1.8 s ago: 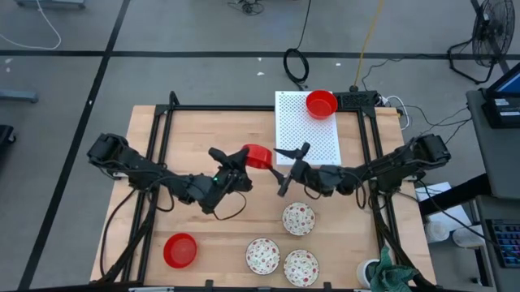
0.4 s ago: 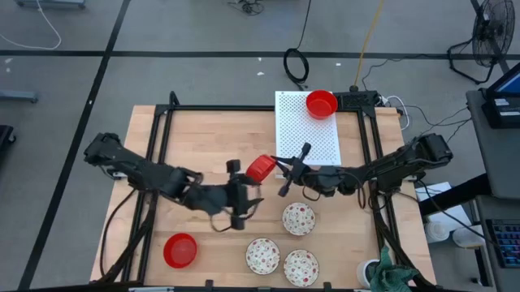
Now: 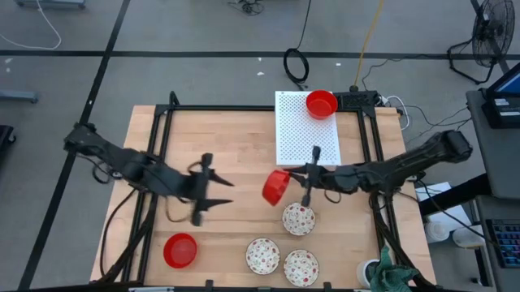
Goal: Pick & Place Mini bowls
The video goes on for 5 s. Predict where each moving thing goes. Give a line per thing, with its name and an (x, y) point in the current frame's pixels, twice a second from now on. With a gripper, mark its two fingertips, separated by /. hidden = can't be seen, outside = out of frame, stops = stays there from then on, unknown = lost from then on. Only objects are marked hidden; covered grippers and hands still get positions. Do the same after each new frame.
red mini bowl: (276, 187) (284, 188) (284, 188) (284, 188) (288, 148) (296, 119) (306, 98) (317, 76) (320, 80) (321, 89) (322, 99)
robot's left gripper: (235, 186)/(233, 200) (201, 176)/(197, 188) (200, 167)/(198, 178) stops
robot's right gripper: (284, 171)/(284, 171) (291, 171)/(291, 171) (291, 171)/(291, 171) (291, 172)/(291, 172) (298, 149)/(298, 149) (295, 70)/(295, 70) (296, 47)/(296, 47) (329, 64)/(329, 64) (333, 83)/(333, 83) (332, 93)/(332, 93) (335, 93)/(335, 93)

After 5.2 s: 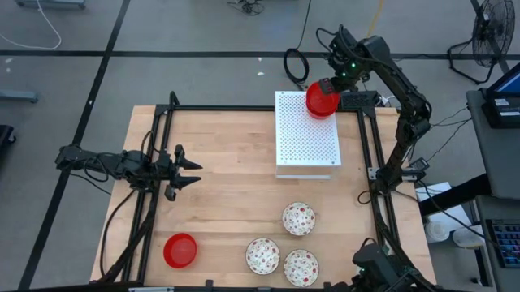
robot's right gripper: (335, 92)/(335, 92) (335, 93)/(335, 93) (336, 94)/(336, 94) (334, 100)/(334, 100) (333, 100)/(336, 99) (333, 84)/(338, 83) (331, 88)/(333, 87) (329, 104)/(329, 104) (328, 99)/(328, 99) (321, 102)/(321, 102) (315, 121)/(315, 121)

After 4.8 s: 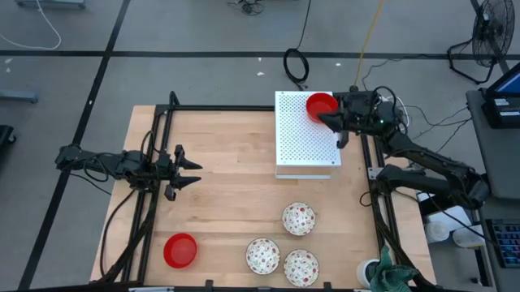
red mini bowl: (180, 251) (180, 251) (180, 251) (180, 251) (180, 251) (180, 251) (180, 251) (180, 251) (197, 231) (212, 209) (211, 209)
robot's left gripper: (203, 168)/(202, 179) (203, 168)/(202, 179) (203, 168)/(202, 179) (203, 171)/(200, 181) (216, 181)/(214, 189) (221, 203)/(220, 210) (190, 238)/(193, 248) (184, 245)/(187, 255) (205, 217)/(207, 226) (211, 180)/(214, 190) (206, 191)/(208, 200)
robot's right gripper: (317, 114)/(317, 114) (313, 128)/(313, 128) (322, 146)/(322, 146) (332, 170)/(332, 170) stops

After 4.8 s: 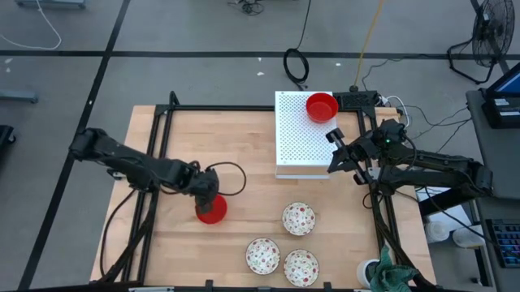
robot's left gripper: (206, 186)/(209, 195) (209, 193)/(211, 202) (208, 192)/(211, 201) (207, 192)/(210, 201) (207, 190)/(210, 199) (207, 191)/(209, 200) (207, 192)/(209, 201) (207, 192)/(209, 201) (207, 192)/(209, 200) (208, 196)/(208, 197) (208, 196)/(208, 196)

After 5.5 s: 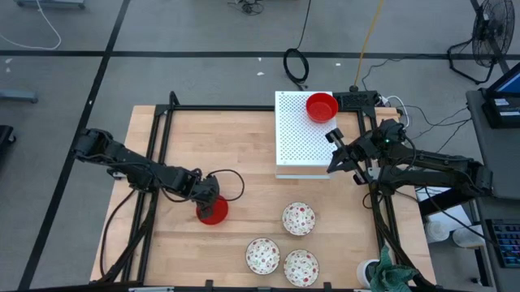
red mini bowl: (212, 209) (212, 209) (212, 209) (212, 209) (214, 209) (218, 208) (222, 207) (229, 191) (240, 163) (251, 134) (254, 137)
robot's left gripper: (208, 196)/(208, 196) (208, 196)/(208, 196) (208, 196)/(208, 196) (208, 196)/(208, 196) (210, 194)/(210, 195) (211, 193)/(211, 195) (214, 192)/(214, 193) (227, 184)/(227, 185) (236, 139)/(236, 139) (246, 125)/(246, 125) (248, 131)/(248, 131)
robot's right gripper: (329, 171)/(329, 171) (329, 171)/(329, 171) (329, 171)/(329, 171) (329, 171)/(329, 171) (329, 171)/(329, 171) (329, 171)/(329, 171) (329, 171)/(329, 171) (329, 171)/(329, 171) (313, 165)/(313, 165) (283, 169)/(284, 160) (263, 154)/(269, 139)

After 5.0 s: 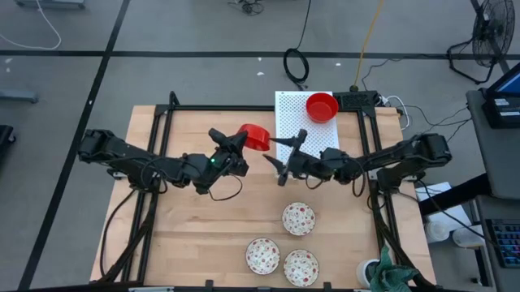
red mini bowl: (254, 137) (258, 140) (261, 142) (264, 144) (266, 145) (278, 125) (287, 87) (300, 72) (313, 80) (317, 87) (320, 94)
robot's left gripper: (248, 131)/(248, 132) (250, 138)/(250, 138) (261, 149)/(261, 150) (260, 150)/(261, 152) (246, 146)/(248, 149) (233, 158)/(233, 161) (228, 150)/(228, 153) stops
robot's right gripper: (263, 152)/(270, 138) (268, 137)/(275, 127) (272, 128)/(272, 128) (270, 132)/(270, 132) (274, 130)/(274, 130) (288, 121)/(288, 121) (298, 65)/(298, 65) (311, 61)/(311, 61) (323, 75)/(323, 75) (330, 83)/(330, 83) (333, 82)/(333, 82)

